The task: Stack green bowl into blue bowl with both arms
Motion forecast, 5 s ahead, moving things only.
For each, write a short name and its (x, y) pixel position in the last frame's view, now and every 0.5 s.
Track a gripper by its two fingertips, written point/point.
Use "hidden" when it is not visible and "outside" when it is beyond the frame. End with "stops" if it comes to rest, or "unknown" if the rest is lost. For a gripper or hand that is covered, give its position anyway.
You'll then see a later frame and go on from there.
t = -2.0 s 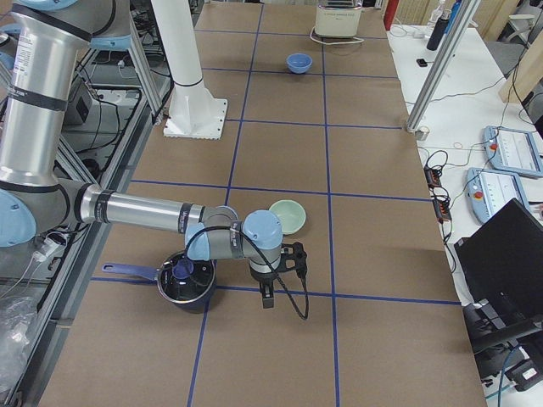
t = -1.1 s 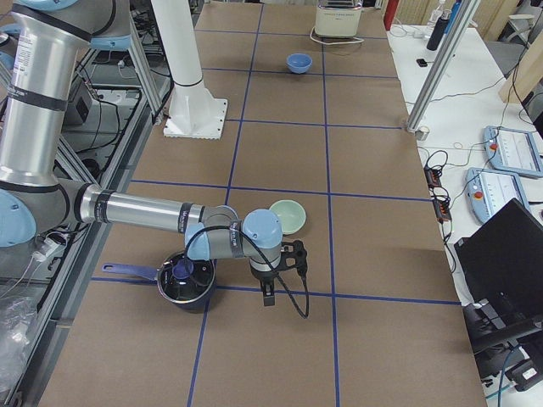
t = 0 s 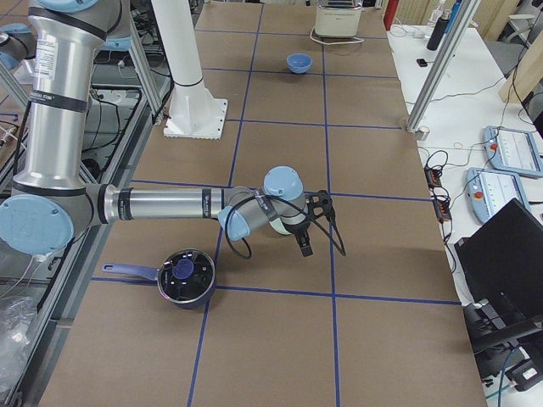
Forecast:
blue bowl: (299, 64) (299, 64) (299, 64) (301, 67) (303, 69) (301, 82) (296, 100) (292, 115) stops
right gripper: outside outside (301, 52)/(301, 47) (303, 57)/(303, 53) (305, 63)/(305, 60) (302, 75)/(302, 73) (297, 93)/(297, 90) (293, 103)/(293, 100) (297, 85)/(297, 81) (300, 66)/(300, 62) (303, 51)/(303, 46)

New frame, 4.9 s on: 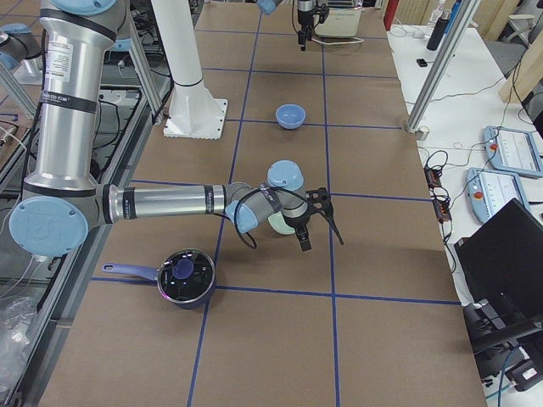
green bowl: (287, 217) (287, 217) (287, 217) (287, 217) (288, 214) (297, 199) (306, 183) (303, 150) (297, 111) (293, 96) (291, 102)
left gripper: (306, 251)/(305, 243) (306, 250)/(305, 243) (304, 248)/(303, 240) (299, 243)/(300, 234) (297, 237)/(299, 226) (304, 219)/(306, 211) (311, 201)/(313, 196) (305, 165)/(307, 162) (294, 123)/(297, 120) (288, 107)/(291, 104) (286, 112)/(289, 109)

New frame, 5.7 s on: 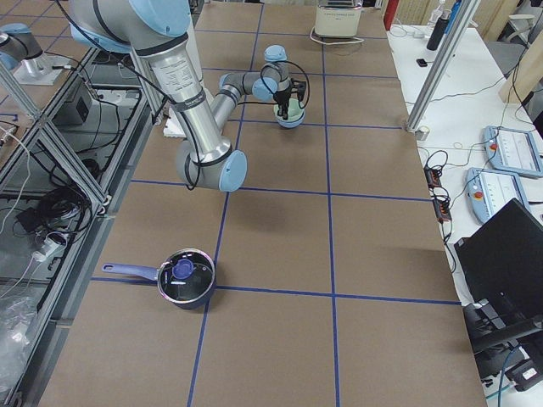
left gripper: (283, 119)/(287, 116) (284, 119)/(287, 117) (284, 120)/(288, 118) (294, 123)/(297, 121) (304, 135)/(306, 132) (301, 183)/(303, 179) (298, 232)/(299, 226) (294, 274)/(294, 267) (280, 287)/(280, 280) (273, 293)/(273, 286) (271, 294)/(271, 288)

